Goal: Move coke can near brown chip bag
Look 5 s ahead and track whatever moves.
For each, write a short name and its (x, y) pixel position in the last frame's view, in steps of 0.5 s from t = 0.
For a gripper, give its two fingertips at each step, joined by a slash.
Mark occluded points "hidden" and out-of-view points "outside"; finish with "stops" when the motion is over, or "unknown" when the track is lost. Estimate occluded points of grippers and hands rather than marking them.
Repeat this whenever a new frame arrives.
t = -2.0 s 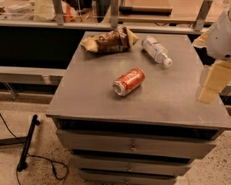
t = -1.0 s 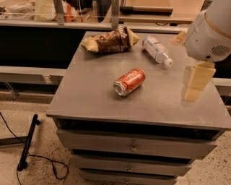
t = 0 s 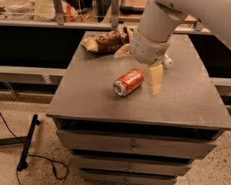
red coke can: (129, 82) (129, 82) (129, 82) (128, 81) (127, 80) (132, 72) (141, 62) (156, 53) (174, 48) (188, 48) (184, 55)
robot gripper: (114, 57)/(154, 96) (110, 63)/(151, 95) (106, 68)/(147, 95) (112, 70)/(142, 92) (119, 76)/(135, 89) (125, 67)/(140, 81) (135, 56)/(147, 72) (149, 46)/(155, 64) (169, 42)/(170, 60) (184, 42)/(180, 60) (181, 50)/(175, 66)

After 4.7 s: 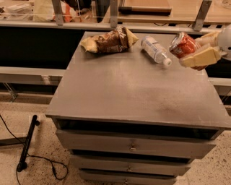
red coke can: (189, 51) (182, 58) (180, 57) (181, 53) (187, 44) (194, 36) (190, 35) (181, 36) (170, 38) (161, 35) (155, 33)
robot gripper: (186, 45)/(181, 63) (179, 53)/(172, 67) (177, 53)/(169, 66) (178, 50)/(169, 62) (184, 41)/(175, 51) (190, 34)/(181, 43) (186, 33)/(178, 41) (177, 34)/(169, 42) (166, 37)/(160, 44) (158, 34)/(151, 40) (152, 31)/(145, 38)

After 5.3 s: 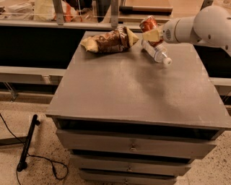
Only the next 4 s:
red coke can: (152, 31) (147, 36) (142, 40) (141, 44) (141, 47) (142, 49) (141, 51) stops
clear plastic water bottle: (156, 50) (156, 50) (156, 50) (156, 50) (156, 50) (161, 49) (164, 48) (173, 47) (189, 47)
robot gripper: (149, 30)/(142, 37) (144, 34)/(138, 40) (139, 38)/(133, 44) (139, 41)/(132, 48) (139, 44)/(132, 52) (140, 44)/(133, 53) (141, 43)/(132, 55) (144, 39)/(132, 56) (151, 35)/(139, 51)

